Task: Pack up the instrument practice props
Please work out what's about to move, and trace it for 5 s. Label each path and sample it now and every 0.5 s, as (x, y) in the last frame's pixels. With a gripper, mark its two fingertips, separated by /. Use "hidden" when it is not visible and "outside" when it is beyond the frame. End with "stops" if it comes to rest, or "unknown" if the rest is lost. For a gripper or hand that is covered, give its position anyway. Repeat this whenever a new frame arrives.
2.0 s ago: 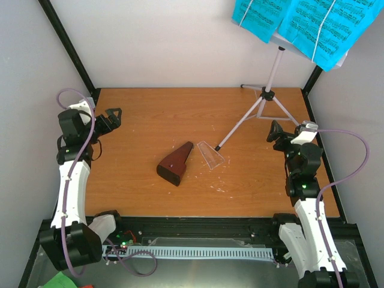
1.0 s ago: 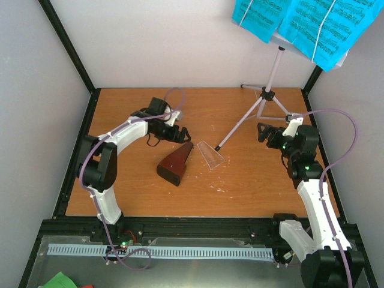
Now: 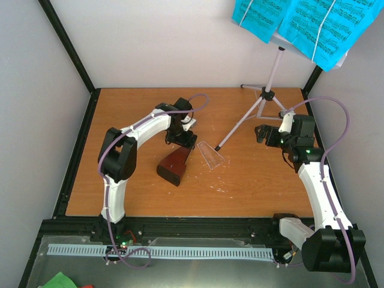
brown wooden metronome: (175, 164) (176, 165) (175, 165) (177, 169) (179, 172) (181, 174) (182, 175) (183, 175) (188, 175) (191, 175) (191, 175)
robot's left gripper: (178, 143)/(194, 149) (177, 146)/(194, 154) (180, 149)/(193, 156) (181, 151)/(190, 157) (186, 152)/(193, 160) (191, 155)/(197, 164) (193, 156)/(199, 165) (190, 147)/(201, 163) (161, 124)/(181, 135) (154, 148)/(170, 147) (156, 161)/(170, 158)
robot's right gripper: (256, 129)/(277, 132) (256, 129)/(277, 132) (256, 129)/(277, 132) (246, 131)/(264, 134) (217, 143)/(231, 147) (195, 155)/(210, 157) (190, 151)/(200, 152) (190, 152)/(197, 152) (190, 155)/(199, 151) (183, 159)/(193, 154) (182, 144)/(206, 134)

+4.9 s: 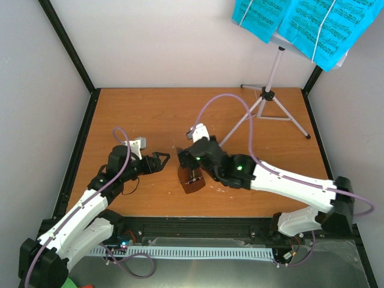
robot's left gripper: (154, 159)/(169, 156) (163, 177)/(172, 172) (169, 178)/(176, 174) (175, 170)/(181, 167) (175, 162)/(184, 159) (142, 110)/(157, 106) (134, 103)/(150, 105) (135, 114)/(151, 120) (133, 112)/(150, 118) (134, 112)/(150, 118) (173, 137)/(180, 144)
robot's right gripper: (178, 148)/(201, 138) (209, 161)/(224, 162) (203, 168)/(213, 169) (201, 175)/(208, 174) (203, 175)/(212, 173) (201, 158)/(218, 149) (195, 165)/(208, 146) (181, 173)/(193, 151) (179, 177)/(191, 156) (181, 173)/(190, 158) (182, 171)/(190, 160)

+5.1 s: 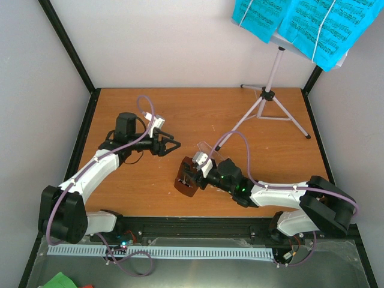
robot's left gripper: (173, 138)/(180, 145) (177, 146)/(180, 152) (180, 148)/(182, 154) (183, 152)/(184, 157) (185, 155)/(186, 159) (186, 155)/(186, 160) (186, 156)/(186, 160) (187, 157)/(187, 161) (180, 150)/(185, 160) (182, 157)/(189, 168) (187, 155)/(191, 165)
robot's right gripper: (182, 171)/(190, 160) (183, 171)/(191, 160) (185, 172)/(193, 161) (185, 170)/(194, 160) (185, 168)/(194, 159) (186, 167)/(195, 157) (186, 166)/(196, 156) (187, 166)/(197, 156) (190, 164)/(208, 147) (216, 161)/(236, 150) (218, 161)/(238, 151)

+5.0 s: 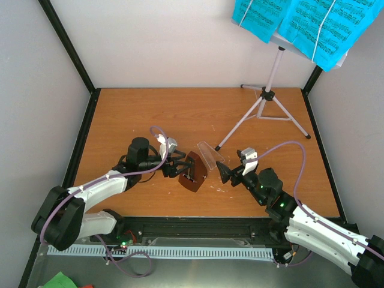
brown wooden metronome: (193, 172) (193, 172) (194, 172) (195, 173) (196, 174) (196, 174) (197, 175) (197, 175) (196, 174) (194, 171) (187, 165)
robot's left gripper: (186, 156)/(191, 166) (188, 156)/(192, 164) (189, 158)/(192, 164) (190, 158)/(192, 164) (190, 158)/(193, 165) (191, 160)/(194, 168) (191, 161)/(194, 168) (183, 167)/(190, 178) (181, 171)/(187, 176) (185, 166)/(190, 172) (177, 166)/(185, 172)
robot's right gripper: (218, 161)/(238, 151) (217, 162)/(237, 152) (217, 161)/(237, 152) (218, 161)/(238, 151) (219, 161)/(238, 152) (219, 162)/(239, 153) (219, 162)/(239, 154) (216, 171)/(232, 165) (211, 182)/(222, 180) (203, 176)/(213, 174) (195, 172)/(207, 169)

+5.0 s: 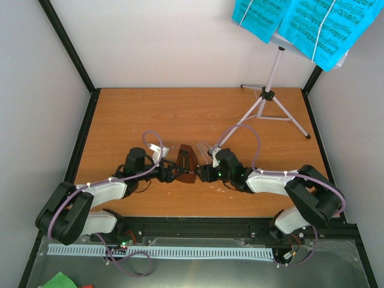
clear plastic metronome cover: (211, 155) (211, 155) (209, 155) (209, 155) (207, 154) (212, 142) (220, 125) (226, 113) (224, 114) stops
robot's left gripper: (177, 165)/(185, 171) (184, 175)/(191, 180) (180, 163)/(189, 169) (174, 156)/(185, 160) (172, 156)/(184, 160) (166, 139)/(180, 143) (175, 114)/(189, 115) (203, 118)/(217, 121) (211, 120)/(221, 123) (210, 122)/(218, 124) (215, 124)/(216, 124)
robot's right gripper: (194, 171)/(207, 168) (209, 151)/(224, 148) (216, 155)/(226, 153) (218, 158)/(224, 156) (217, 158)/(220, 156) (219, 152)/(219, 152) (230, 129)/(231, 129) (237, 121)/(237, 121) (234, 123)/(235, 123) stops

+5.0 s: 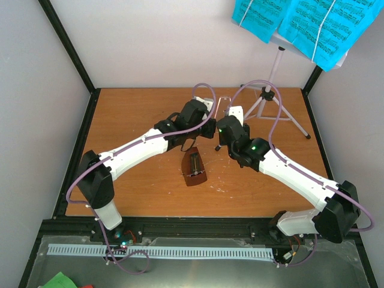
clear plastic metronome cover: (223, 116) (225, 117) (223, 121) (216, 128) (212, 135) (211, 137) (210, 140) (209, 145) (213, 164) (215, 166) (218, 164)
robot's left gripper: (215, 124)/(216, 124) (216, 124)/(217, 124) (213, 127)/(213, 127) (207, 134)/(207, 134) (205, 140)/(205, 141) (205, 141)/(205, 141) (205, 142)/(205, 142) (190, 140)/(196, 152) (181, 170)/(191, 178) stops
robot's right gripper: (232, 124)/(232, 124) (223, 127)/(236, 125) (220, 126)/(244, 122) (221, 118)/(231, 108) (217, 122)/(219, 112) (211, 132)/(211, 121) (210, 131)/(209, 123) (207, 139)/(210, 131) (208, 158)/(216, 154) (211, 160)/(220, 156) (214, 156)/(223, 153)

